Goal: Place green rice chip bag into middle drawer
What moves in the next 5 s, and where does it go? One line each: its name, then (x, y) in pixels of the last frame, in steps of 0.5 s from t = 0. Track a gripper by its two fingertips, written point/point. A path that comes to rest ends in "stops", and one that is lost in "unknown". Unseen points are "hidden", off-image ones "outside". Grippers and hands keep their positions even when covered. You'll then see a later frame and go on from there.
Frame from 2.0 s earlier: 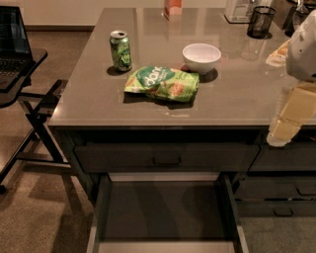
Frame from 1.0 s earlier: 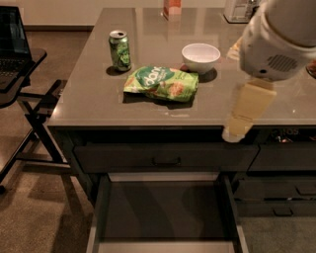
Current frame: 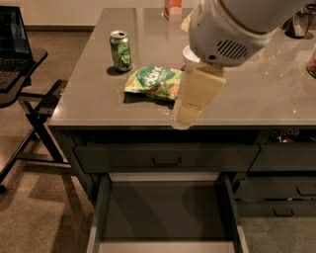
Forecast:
robot gripper: (180, 126)/(183, 27) (182, 115)/(182, 22) (182, 103)/(182, 21) (177, 105)/(173, 36) (171, 106)/(165, 46) (172, 110)/(166, 56) (172, 111)/(166, 59) (168, 105)/(163, 68) (165, 95)/(162, 74) (164, 90)/(162, 75) (166, 87)/(164, 74)

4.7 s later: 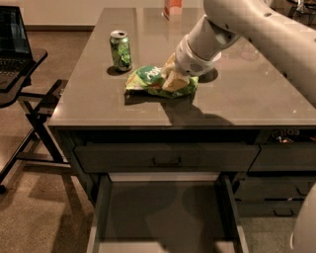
green rice chip bag: (162, 83) (165, 84) (171, 93) (181, 105) (195, 120) (195, 127) (197, 146) (204, 180) (212, 217) (204, 213) (197, 212)
robot gripper: (164, 88)/(162, 75) (167, 87)/(165, 73) (175, 91)/(173, 76) (188, 100)/(185, 85) (204, 119)/(201, 104) (206, 131)/(203, 116) (209, 148)/(206, 135) (217, 180)/(214, 166) (225, 218)/(224, 208) (213, 214)/(212, 205) (205, 213)/(204, 205)

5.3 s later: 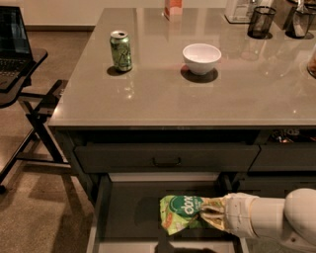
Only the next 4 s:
green rice chip bag: (193, 213) (187, 217) (183, 214) (180, 210) (182, 210) (183, 209) (184, 209) (183, 211) (182, 213)
robot gripper: (201, 213)/(200, 206) (194, 217)/(194, 210) (189, 214)/(188, 208) (185, 211)/(185, 205) (186, 211)/(186, 205) (187, 211)/(187, 205) (187, 212)/(188, 205) (189, 223)/(190, 197) (191, 234)/(193, 190)

